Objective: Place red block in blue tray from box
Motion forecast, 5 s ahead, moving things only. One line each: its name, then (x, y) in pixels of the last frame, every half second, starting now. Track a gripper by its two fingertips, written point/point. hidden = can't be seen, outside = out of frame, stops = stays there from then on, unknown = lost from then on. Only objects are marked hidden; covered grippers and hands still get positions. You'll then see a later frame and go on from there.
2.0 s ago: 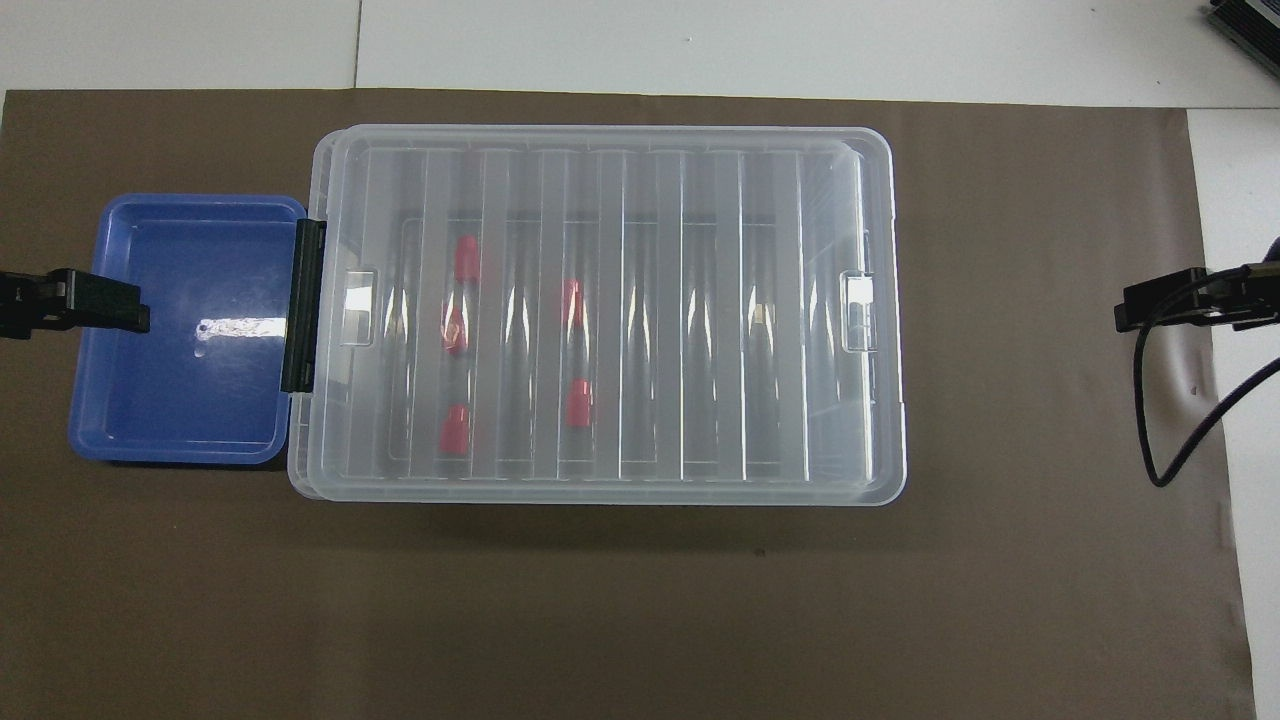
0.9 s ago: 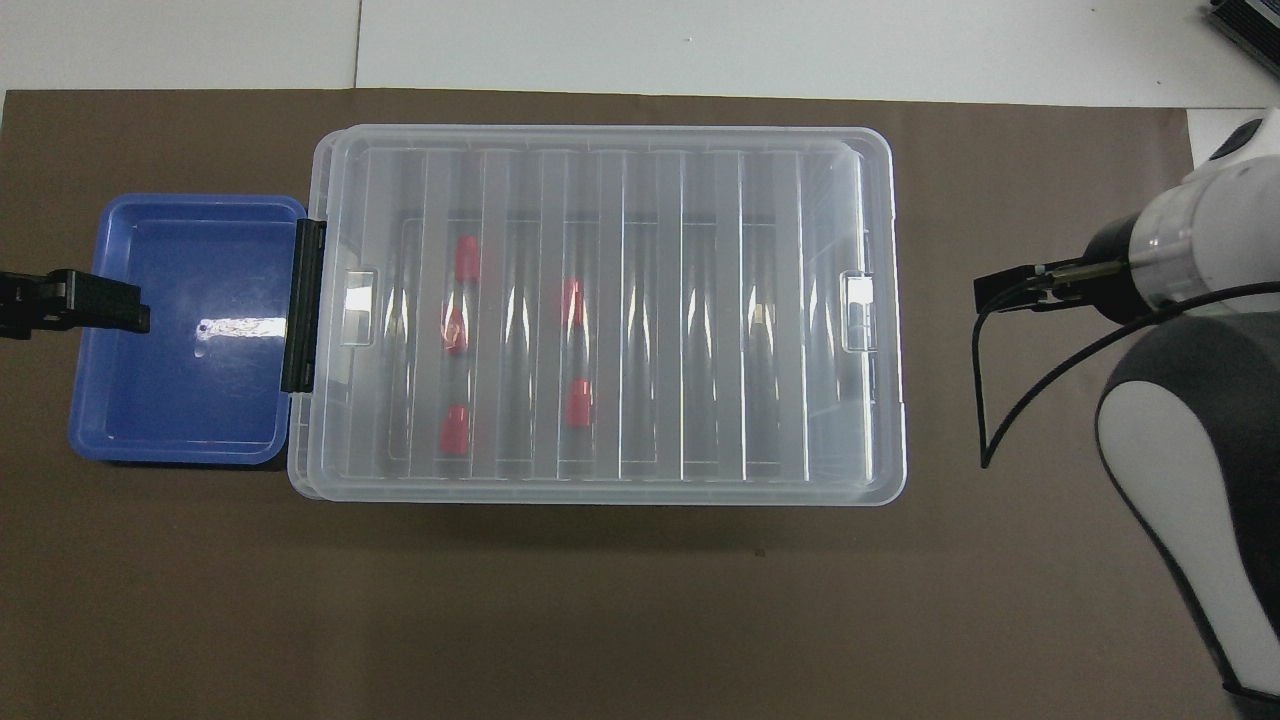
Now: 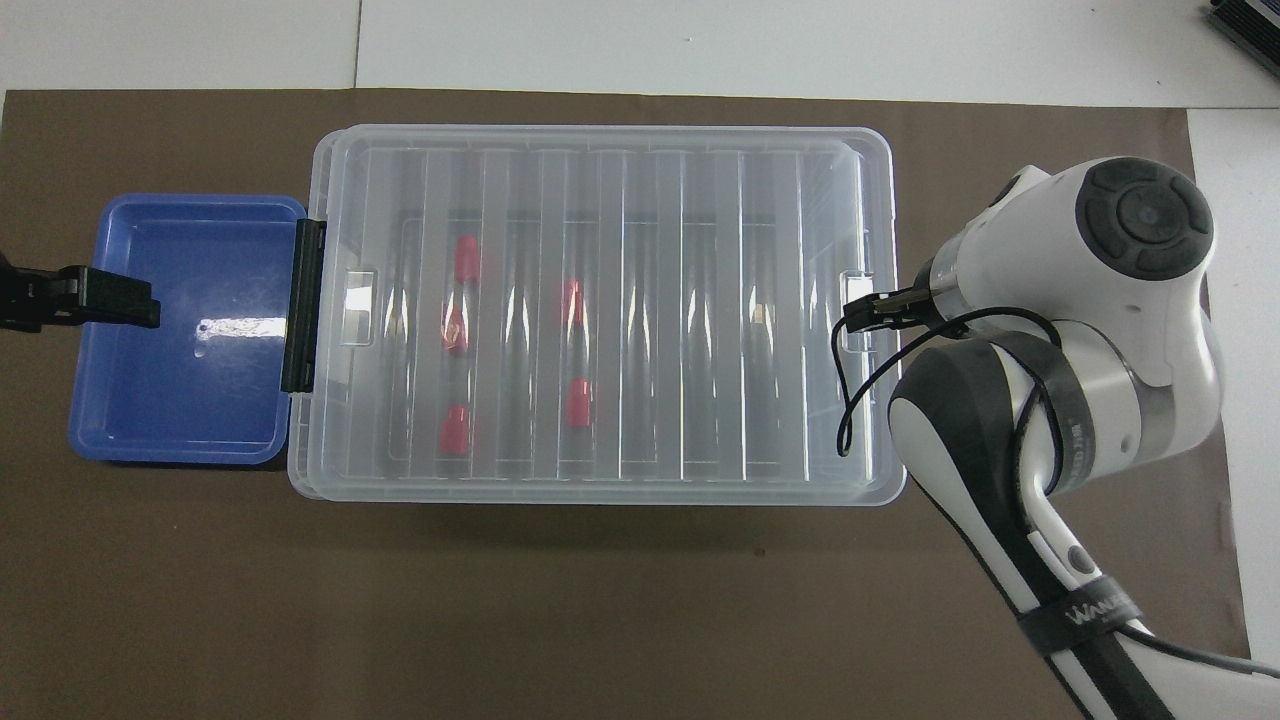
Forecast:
clear plastic lid: (604, 314) (605, 314) (639, 314) (665, 314) (692, 314) (720, 314) (744, 314) (764, 314) (776, 314) (790, 314) (800, 314)
robot's left gripper: (144, 311)/(31, 317) (144, 313)/(31, 318) (142, 313)/(30, 319) (144, 313)/(32, 319) (161, 269)/(56, 303) (216, 235)/(131, 296) (336, 248)/(259, 307) (381, 251)/(311, 302) (417, 265)/(348, 310) (448, 289)/(379, 326) (477, 309)/(409, 335)
robot's right gripper: (950, 307)/(866, 319) (966, 303)/(882, 316) (994, 298)/(909, 310) (1024, 295)/(937, 304) (1049, 295)/(961, 301) (1075, 294)/(986, 299) (1099, 293)/(1009, 298) (1116, 293)/(1024, 298) (1131, 292)/(1038, 297) (1150, 292)/(1055, 297) (1161, 290)/(1065, 297)

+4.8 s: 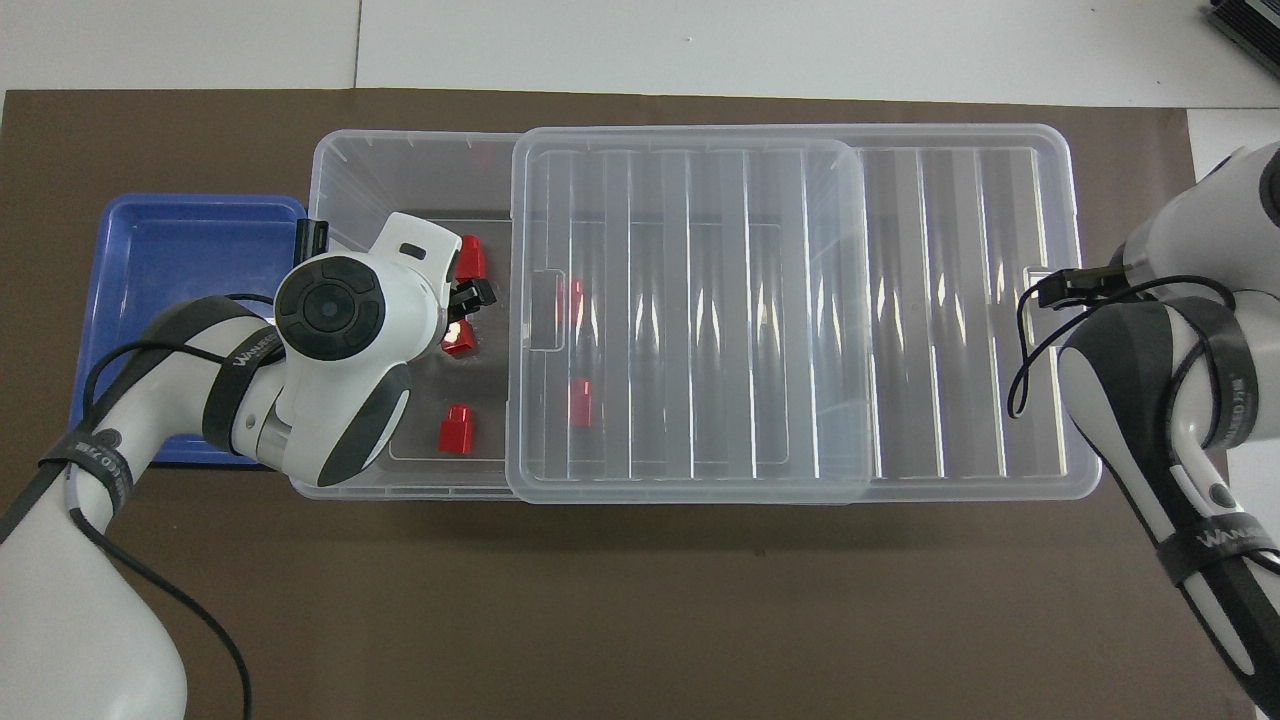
red block: (452, 328) hidden hidden hidden hidden (372, 298) (232, 301) (160, 286) (139, 287) (173, 307) (204, 313)
robot's left gripper: (467, 299)/(399, 330) (489, 319)/(423, 341) (488, 332)/(427, 352) (466, 333)/(442, 341) (443, 294)/(417, 306) (394, 282)/(366, 298) (276, 291)/(241, 304) (104, 306)/(66, 306) (148, 317)/(117, 312) (193, 329)/(165, 325) (219, 331)/(193, 327)
robot's right gripper: (1158, 291)/(1062, 297) (1165, 289)/(1068, 298) (1167, 289)/(1070, 297) (1180, 282)/(1080, 281) (1238, 309)/(1128, 300) (1239, 326)/(1129, 314) (1240, 327)/(1129, 315) (1239, 327)/(1129, 315) (1239, 324)/(1144, 316) (1218, 296)/(1213, 295) (1151, 277)/(1151, 277)

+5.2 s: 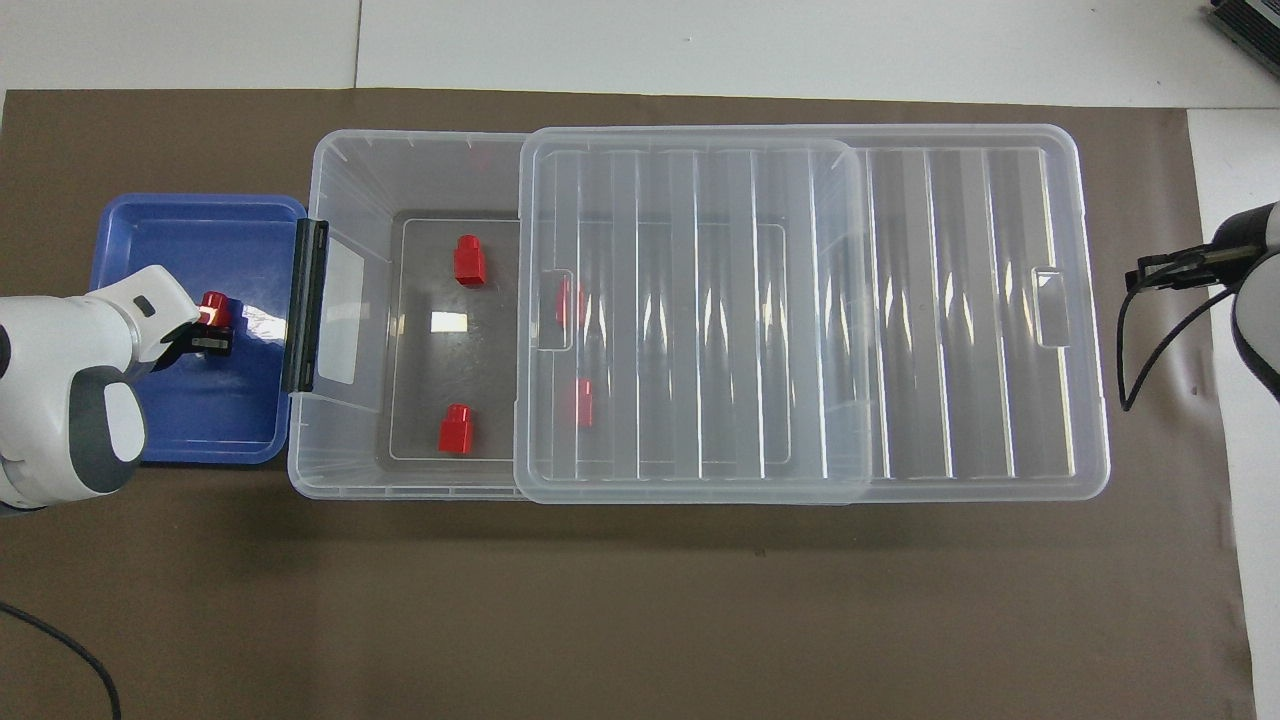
clear plastic lid: (806, 314) (806, 314) (803, 314) (780, 314) (729, 314) (670, 314) (637, 314) (627, 314) (607, 314) stops
robot's left gripper: (220, 329)/(194, 326) (235, 334)/(169, 325) (174, 305)/(91, 302) (80, 312)/outside (57, 367)/outside (80, 355)/outside (65, 353)/outside (66, 351)/outside (68, 349)/outside (71, 346)/outside (86, 340)/outside
robot's right gripper: (1134, 280)/(1133, 280) (1119, 275)/(1118, 275) (1096, 272)/(1096, 272) (1069, 270)/(1068, 270) (1018, 265)/(1017, 265) (958, 267)/(957, 267) (927, 271)/(926, 271) (922, 271)/(921, 271) (899, 272)/(898, 272) (899, 272)/(898, 272) (1004, 271)/(995, 271)

